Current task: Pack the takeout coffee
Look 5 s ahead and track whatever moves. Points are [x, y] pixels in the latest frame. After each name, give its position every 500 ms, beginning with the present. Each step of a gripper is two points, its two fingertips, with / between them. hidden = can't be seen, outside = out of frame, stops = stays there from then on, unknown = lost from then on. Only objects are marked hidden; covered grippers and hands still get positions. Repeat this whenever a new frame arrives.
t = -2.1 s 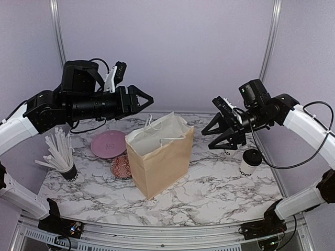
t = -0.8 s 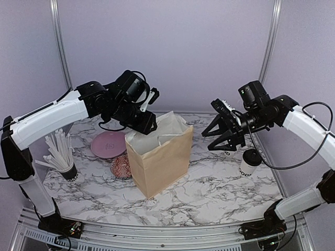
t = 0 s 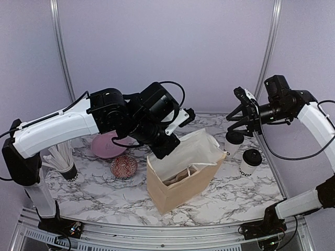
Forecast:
brown paper bag: [185, 170] [188, 176] [191, 187] [195, 203] [192, 200] [183, 185] [184, 187] [184, 188] [184, 188] [184, 189] [183, 186]
white coffee cup with black lid: [250, 162] [250, 162] [250, 162] [250, 162] [250, 162] [250, 162] [250, 162] [250, 162] [250, 162] [251, 162] [242, 142]
robot's left gripper: [174, 146]/[174, 146] [185, 153]/[185, 153] [190, 172]/[190, 172] [198, 190]/[198, 190] [195, 191]/[195, 191] [184, 166]/[184, 166] [185, 169]/[186, 169] [186, 170]/[186, 170] [186, 170]/[186, 170] [186, 171]/[186, 171] [185, 168]/[185, 168]
robot's right gripper: [228, 131]/[226, 120] [231, 132]/[230, 122] [231, 137]/[234, 127] [238, 147]/[242, 136] [244, 155]/[250, 143] [250, 157]/[259, 149] [249, 158]/[258, 151] [250, 159]/[257, 152] [250, 161]/[258, 153] [250, 161]/[257, 154] [252, 136]/[254, 120]

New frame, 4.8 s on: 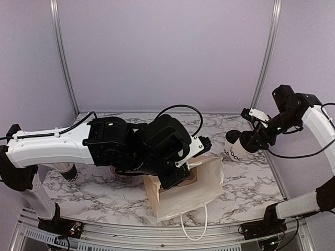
brown paper bag: [183, 187] [182, 185] [181, 182] [182, 181] [183, 180] [185, 178] [188, 176] [193, 177] [192, 184] [193, 187] [192, 188]
white coffee cup with black lid: [243, 146] [241, 137] [239, 128] [224, 141] [206, 159] [197, 172] [201, 173] [203, 169] [204, 175] [205, 177] [205, 178]
brown cardboard cup carrier: [177, 179] [176, 177] [176, 175] [178, 176] [180, 177] [181, 178] [183, 178] [187, 177] [185, 184] stops
robot's left gripper: [185, 169]/[185, 169] [185, 167]/[185, 168] [184, 164]/[184, 164] [182, 156]/[182, 156] [188, 155]/[188, 155] [192, 156]/[192, 156] [191, 153]/[199, 162] [196, 127]/[208, 140] [187, 143]/[204, 162] [185, 149]/[202, 170] [186, 169]/[199, 189]
robot's right gripper: [248, 147]/[252, 136] [262, 136]/[262, 114] [265, 142]/[263, 116] [238, 157]/[227, 132] [215, 169]/[204, 147] [210, 178]/[200, 158] [213, 183]/[204, 163] [213, 181]/[206, 160] [216, 188]/[209, 169] stops

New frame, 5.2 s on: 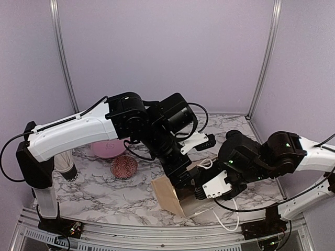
brown paper bag: [192, 189] [191, 189] [189, 190] [188, 190] [188, 194] stops
white coffee cup with black lid: [205, 178] [200, 181] [195, 184] [189, 188] [197, 188] [198, 188] [196, 188] [193, 187] [191, 185] [190, 186] [189, 189]
brown cardboard cup carrier: [185, 186] [183, 187] [179, 189] [176, 190] [182, 192] [183, 193] [183, 193] [182, 192] [181, 191] [181, 192] [180, 194]
robot's left gripper: [184, 167]/[197, 188] [166, 142]/[180, 167] [134, 121]/[155, 137] [141, 131]/[161, 146] [152, 147]/[169, 161] [158, 152]/[174, 166] [163, 156]/[178, 170] [165, 158]/[179, 172] [166, 160]/[179, 173] [165, 159]/[179, 172] [139, 138]/[155, 149]
robot's right gripper: [216, 190]/[208, 171] [213, 191]/[205, 171] [187, 193]/[176, 170] [205, 196]/[196, 175] [213, 197]/[205, 179] [208, 194]/[201, 176] [205, 192]/[199, 175] [203, 191]/[197, 174] [201, 194]/[195, 176] [203, 196]/[195, 178] [198, 195]/[189, 178]

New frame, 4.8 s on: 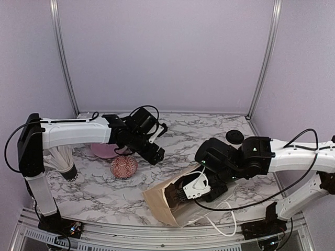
brown paper bag: [187, 195] [183, 191] [181, 190] [182, 188] [186, 184] [188, 180] [188, 171] [186, 165] [194, 179] [205, 198] [208, 209]
white coffee cup with black lid: [190, 187] [188, 190] [186, 190] [188, 188] [194, 185] [196, 182] [196, 176] [192, 167] [201, 181] [212, 198] [217, 202]
brown cardboard cup carrier: [181, 193] [179, 197] [178, 197] [177, 196] hidden hidden [184, 182] [180, 172] [186, 186] [193, 201] hidden
robot's left gripper: [147, 148]/[162, 160] [135, 142]/[152, 154] [134, 140]/[151, 151] [128, 121]/[146, 131] [145, 128]/[162, 145] [162, 139]/[171, 148] [173, 146]/[173, 146] [173, 137]/[173, 138] [189, 165]/[189, 165] [200, 183]/[200, 184] [207, 205]/[207, 205]
robot's right gripper: [200, 195]/[192, 177] [195, 194]/[187, 178] [193, 194]/[186, 180] [193, 194]/[186, 179] [201, 193]/[192, 175] [202, 190]/[193, 171] [199, 182]/[191, 162] [213, 170]/[201, 143] [238, 142]/[236, 123] [229, 140]/[235, 128] [229, 140]/[238, 129]

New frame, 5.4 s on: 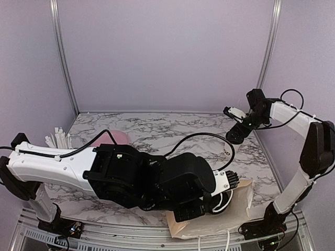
brown paper bag: [208, 205] [194, 171] [192, 159] [192, 159] [192, 159] [192, 159] [191, 159] [189, 154] stops
white coffee cup with black lid: [217, 199] [200, 174] hidden hidden hidden hidden hidden hidden hidden hidden hidden
white coffee cup with black lid: [233, 143] [233, 143] [233, 143] [240, 149] [235, 178] [214, 202] [182, 199] [171, 198] stops
robot's left gripper: [205, 195]/[205, 196] [180, 144]/[180, 144] [175, 129]/[180, 138] [163, 112]/[178, 131] [133, 105]/[157, 120] [121, 115]/[143, 127] [117, 123]/[138, 134] [119, 139]/[136, 154] [141, 170]/[150, 194] [165, 176]/[167, 203] [170, 178]/[172, 202]
robot's right gripper: [229, 139]/[238, 128] [228, 138]/[237, 129] [229, 139]/[238, 132] [236, 139]/[243, 132] [240, 183]/[239, 167] [220, 207]/[208, 190] [184, 200]/[177, 182] [173, 201]/[165, 180] [198, 184]/[181, 158] [227, 148]/[217, 123] [228, 150]/[217, 127]

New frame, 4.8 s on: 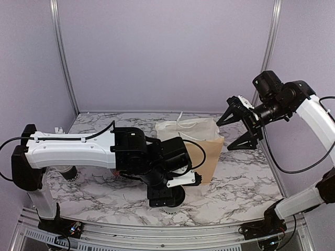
brown paper bag: [189, 153] [189, 153] [189, 153] [189, 153] [189, 153] [189, 153] [189, 154] [191, 158] [193, 165] stops
white coffee cup with black lid: [172, 199] [172, 199] [172, 199] [171, 201] [165, 204] [154, 199] [146, 184] [152, 165] [168, 144] [172, 148] [176, 156]
robot's left gripper: [167, 178]/[169, 204] [172, 182]/[173, 205] [172, 183]/[172, 203] [171, 186]/[171, 204] [167, 190]/[168, 211] [148, 184]/[152, 205] [138, 173]/[143, 195] [123, 116]/[135, 138] [153, 125]/[164, 149] [163, 134]/[173, 158] [170, 141]/[177, 165]
robot's right gripper: [228, 148]/[218, 125] [228, 152]/[217, 130] [228, 154]/[218, 132] [219, 118]/[215, 96] [203, 125]/[198, 108] [189, 131]/[186, 114] [183, 123]/[183, 121] [187, 135]/[187, 135] [187, 142]/[187, 141] stops

